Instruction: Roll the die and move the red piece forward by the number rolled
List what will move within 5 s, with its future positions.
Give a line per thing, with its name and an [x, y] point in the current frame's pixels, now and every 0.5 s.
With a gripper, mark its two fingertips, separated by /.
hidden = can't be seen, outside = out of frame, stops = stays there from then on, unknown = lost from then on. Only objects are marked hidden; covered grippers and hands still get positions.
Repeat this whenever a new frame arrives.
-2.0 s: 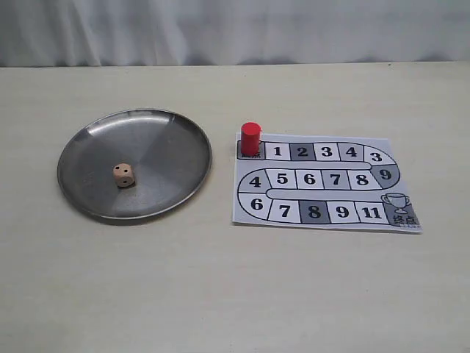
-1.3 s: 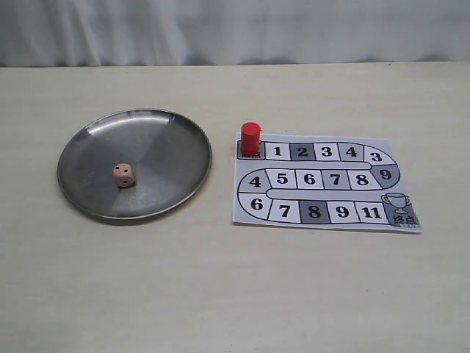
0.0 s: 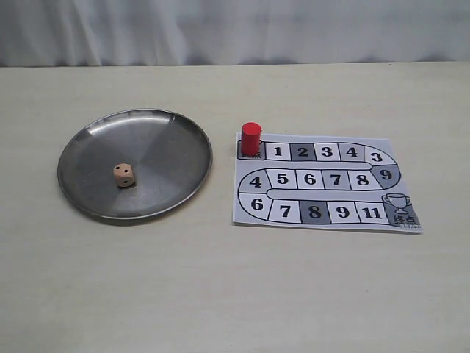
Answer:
wooden die: [123, 175] [123, 175] [123, 175] [123, 175] hidden hidden [299, 131] [316, 153] [320, 158] stops
robot's right gripper: outside [409, 172]/[412, 172] [195, 160]/[224, 151] [114, 175]/[148, 161] [112, 187]/[134, 173] [171, 93]/[195, 80] [279, 123]/[302, 116] [277, 134]/[320, 117] [335, 74]/[338, 73] [347, 150]/[350, 149] [331, 177]/[334, 176]

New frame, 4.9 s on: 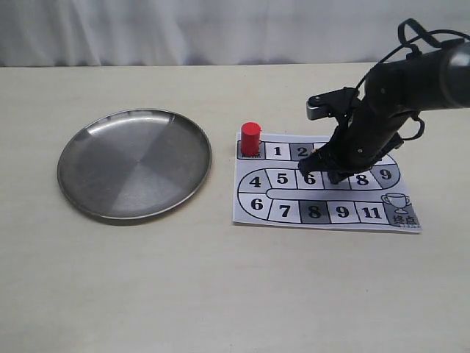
red cylinder piece: [250, 139] [250, 139] [250, 139] [250, 139] [250, 139] [252, 141] [252, 142] [275, 95] [278, 130] [291, 85] [300, 143]
robot's right gripper: [333, 178]/[336, 177] [330, 175]/[333, 175] [332, 159]/[335, 158] [285, 100]/[301, 97] [229, 124]/[264, 104] [236, 152]/[259, 137] [239, 150]/[255, 139] [263, 99]/[283, 92] [267, 151]/[285, 143] [278, 92]/[298, 85] [289, 146]/[308, 139]

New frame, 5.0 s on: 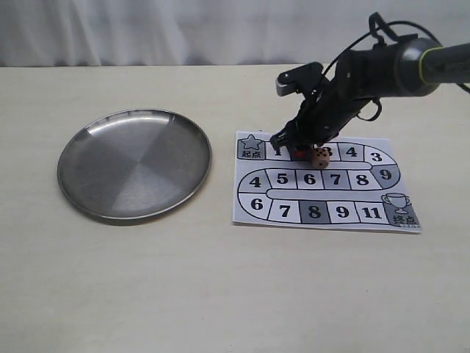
red cylinder piece: [300, 143] [300, 145] [324, 132] [335, 137] [341, 115] [350, 91] [352, 125] [371, 128] [392, 121] [380, 150] [378, 148]
robot's right gripper: [289, 146]/[308, 139] [289, 151]/[307, 144] [311, 85]/[332, 79] [322, 149]/[342, 146] [320, 150]/[340, 146] [339, 85]/[362, 80] [340, 153]/[360, 149] [345, 135]/[367, 131] [371, 158]/[393, 155] [366, 158]/[394, 156] [386, 95]/[416, 92]

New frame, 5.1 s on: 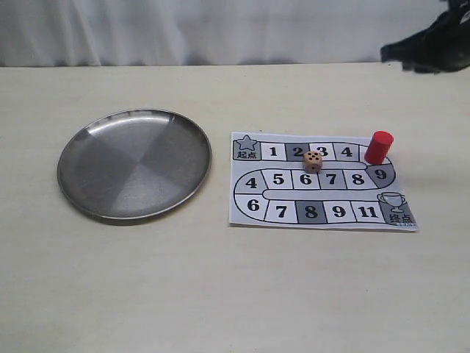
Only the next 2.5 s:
robot's right gripper: [410, 59]/[426, 57] outside outside outside outside outside

